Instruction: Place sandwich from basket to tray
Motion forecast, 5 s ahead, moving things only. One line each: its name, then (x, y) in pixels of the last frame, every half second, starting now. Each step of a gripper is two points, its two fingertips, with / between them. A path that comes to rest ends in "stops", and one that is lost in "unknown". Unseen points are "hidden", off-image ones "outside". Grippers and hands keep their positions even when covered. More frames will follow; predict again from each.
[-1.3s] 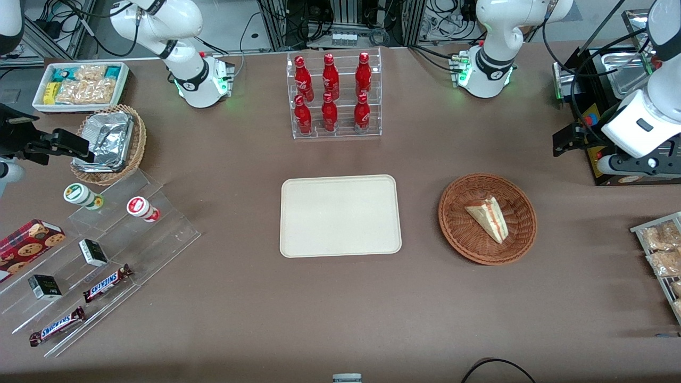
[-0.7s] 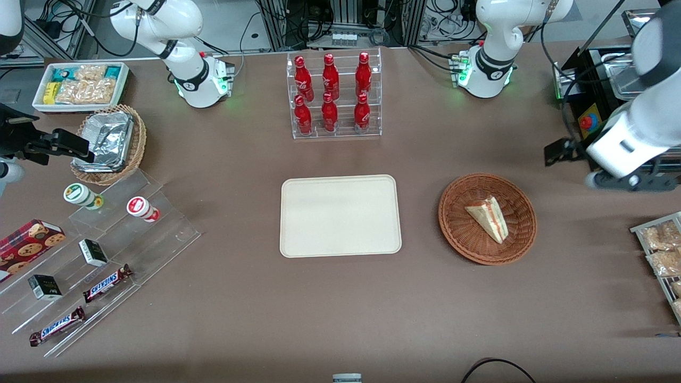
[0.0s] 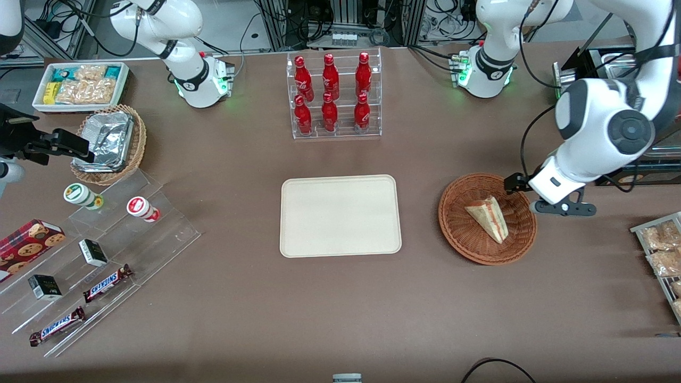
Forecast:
triangular sandwich: (488, 218) (488, 218) (488, 218) (488, 218) (488, 218) (486, 217) (465, 217) (407, 221) (363, 216) (342, 215) (340, 216)
gripper: (510, 192)/(544, 194) (504, 197)/(534, 190) (488, 207)/(507, 187) (484, 212)/(502, 191) (479, 219)/(494, 199) (483, 212)/(490, 204) (468, 204)/(473, 201) (401, 205)/(406, 203) (353, 200)/(359, 199) (338, 199)/(343, 198) (338, 204)/(343, 203)

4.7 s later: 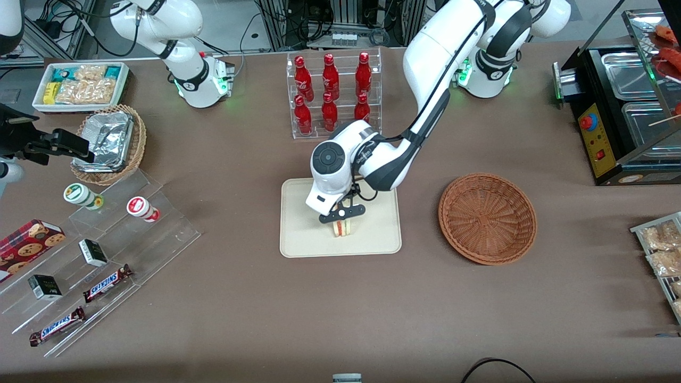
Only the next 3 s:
gripper: (338, 202)/(343, 201) (338, 204)/(344, 203) (327, 204)/(352, 197) (350, 197)/(383, 190) (400, 204)/(434, 200) (447, 195)/(484, 195) (507, 171)/(548, 176)

